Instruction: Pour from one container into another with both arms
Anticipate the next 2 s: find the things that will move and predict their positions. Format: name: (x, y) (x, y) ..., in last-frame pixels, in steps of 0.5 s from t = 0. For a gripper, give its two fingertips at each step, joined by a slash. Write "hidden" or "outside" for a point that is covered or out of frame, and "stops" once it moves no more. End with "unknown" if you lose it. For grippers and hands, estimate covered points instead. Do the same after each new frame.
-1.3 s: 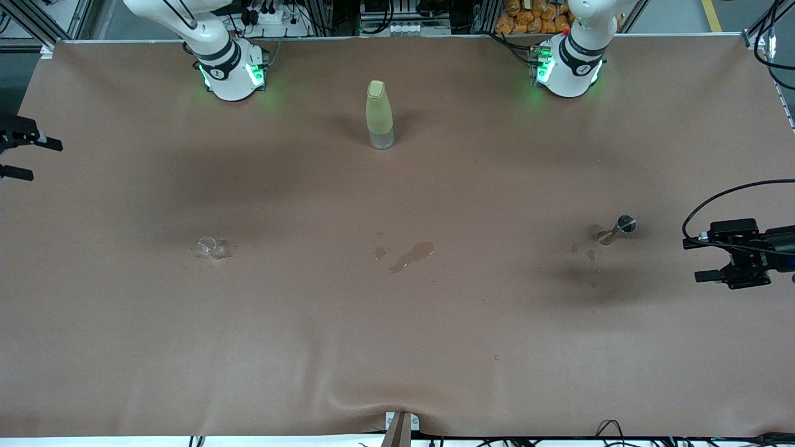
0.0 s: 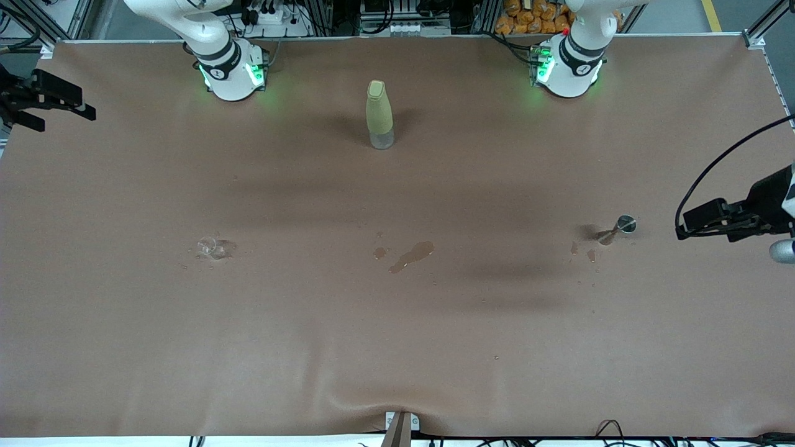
robot's left gripper: (679, 236)/(725, 238) (670, 195)/(721, 196) (657, 176)/(711, 177) (654, 157)/(710, 160) (657, 157)/(713, 160)
robot's right gripper: (48, 127)/(95, 116) (27, 123)/(79, 118) (33, 138)/(83, 134) stops

